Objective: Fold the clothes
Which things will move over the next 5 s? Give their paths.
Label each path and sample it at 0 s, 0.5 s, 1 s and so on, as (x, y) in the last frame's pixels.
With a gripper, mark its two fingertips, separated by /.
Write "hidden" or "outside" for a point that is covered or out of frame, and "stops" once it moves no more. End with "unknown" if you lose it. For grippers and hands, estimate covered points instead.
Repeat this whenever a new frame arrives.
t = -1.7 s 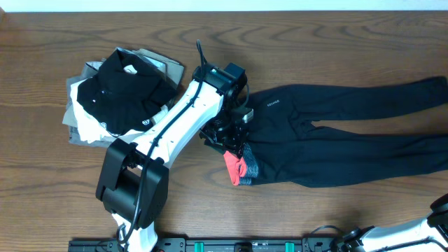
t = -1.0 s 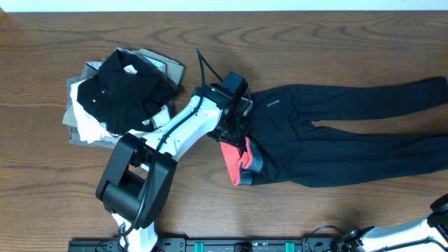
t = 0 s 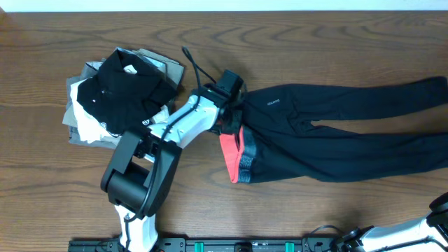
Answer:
robot's left gripper: (228, 126)/(230, 127) (215, 88)/(218, 88) (215, 104)/(221, 103) (232, 141)/(234, 142) (228, 135)/(232, 136) (242, 111)/(248, 113) (217, 108)/(224, 109) (229, 139)/(238, 142) (243, 140)/(251, 143) (247, 171)/(254, 172) (245, 144)/(252, 147)

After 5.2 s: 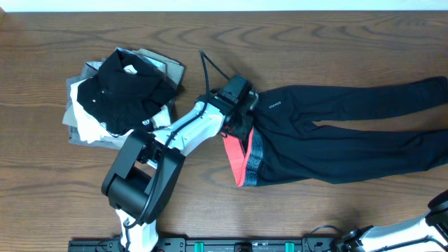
dark leggings with coral waistband: (324, 137) (323, 135) (322, 134) (320, 130) (312, 115) stops
robot's left gripper: (239, 125)/(247, 128) (215, 95)/(225, 98) (227, 107)/(236, 108) (235, 108)/(235, 108) (208, 79)/(218, 80) (214, 113)/(223, 114) (241, 117)/(242, 117) (249, 93)/(251, 94) (237, 94)/(256, 99) (223, 81)/(247, 87) (220, 109)/(234, 116)

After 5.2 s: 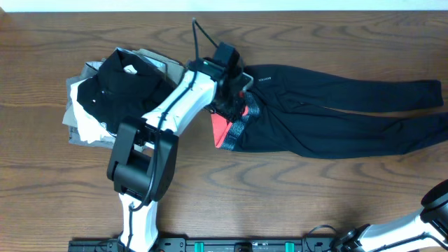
dark leggings with coral waistband: (312, 115) (312, 115) (312, 115) (312, 115) (312, 118) (307, 125) (307, 125) (301, 125) (291, 123) stops
robot's left gripper: (228, 108)/(241, 117) (241, 100)/(254, 113) (247, 114)/(252, 119) (239, 126)/(239, 126) (223, 146)/(225, 147) (211, 163)/(222, 169) (232, 119)/(243, 125) (207, 136)/(217, 141) (182, 122)/(192, 127) (183, 124)/(194, 128) (185, 126)/(196, 129)
robot's right gripper: outside outside outside outside outside outside outside (443, 115)/(447, 121) (423, 129)/(430, 140) (412, 90)/(412, 90) (402, 94)/(402, 94)

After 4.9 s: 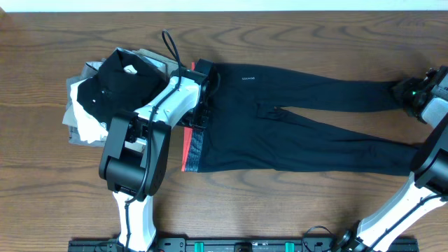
dark leggings with coral waistband: (289, 123) (291, 125) (293, 127) (294, 128) (294, 128) (295, 129) (295, 129) (295, 129) (295, 129) (288, 135) (300, 128)
robot's left gripper: (185, 125)/(196, 129) (186, 127)/(197, 130) (186, 123)/(202, 127) (174, 157)/(195, 157) (181, 174)/(204, 173) (189, 171)/(190, 171) (188, 173)/(189, 173) (187, 173)/(189, 173) (187, 173)/(189, 173) (183, 185)/(184, 185) (191, 155)/(192, 155)
robot's right gripper: (397, 92)/(397, 92) (427, 93)/(431, 103) (435, 73)/(436, 85) outside (426, 126)/(436, 145) (418, 140)/(429, 159) (428, 179)/(435, 193) (425, 176)/(429, 190) (430, 176)/(431, 178) outside outside

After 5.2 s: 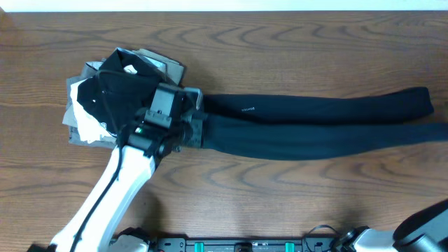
robot's left gripper: (199, 126)/(200, 126) (195, 113)/(201, 114) (190, 114)/(203, 115) (184, 115)/(207, 116) (192, 122)/(201, 123) (195, 125)/(204, 127) (188, 109)/(207, 112) (181, 112)/(205, 116) stops
robot's right gripper: outside outside (444, 94)/(444, 94) (433, 86)/(439, 104) (409, 93)/(410, 96) (403, 93)/(405, 96) (400, 88)/(405, 97) (435, 87)/outside (430, 97)/outside (418, 98)/(435, 107) (419, 103)/(419, 103)

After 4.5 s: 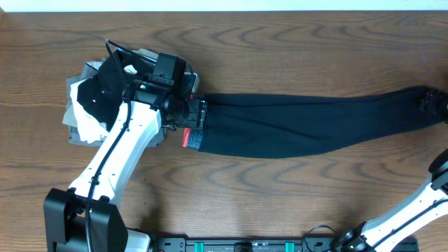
dark leggings with coral waistband: (302, 123) (301, 123) (318, 119) (321, 117) (307, 118) (289, 120) (287, 121) (292, 121) (298, 121) (299, 121) (292, 122)
robot's left gripper: (180, 116)/(205, 119) (181, 115)/(206, 118) (179, 113)/(205, 116) (172, 105)/(199, 110) (171, 105)/(198, 109) (170, 105)/(198, 109) (181, 119)/(209, 113) (204, 134)/(231, 125) (233, 123)/(252, 118) (242, 124)/(242, 124) (228, 123)/(229, 122)
robot's right gripper: (418, 98)/(435, 107) (419, 103)/(419, 103) outside (400, 69)/(400, 69) (324, 87)/(324, 87) (267, 106)/(269, 106) (261, 107)/(271, 104) (302, 93)/(312, 93) (306, 91)/(315, 92) (306, 91)/(315, 92) (299, 91)/(303, 92)

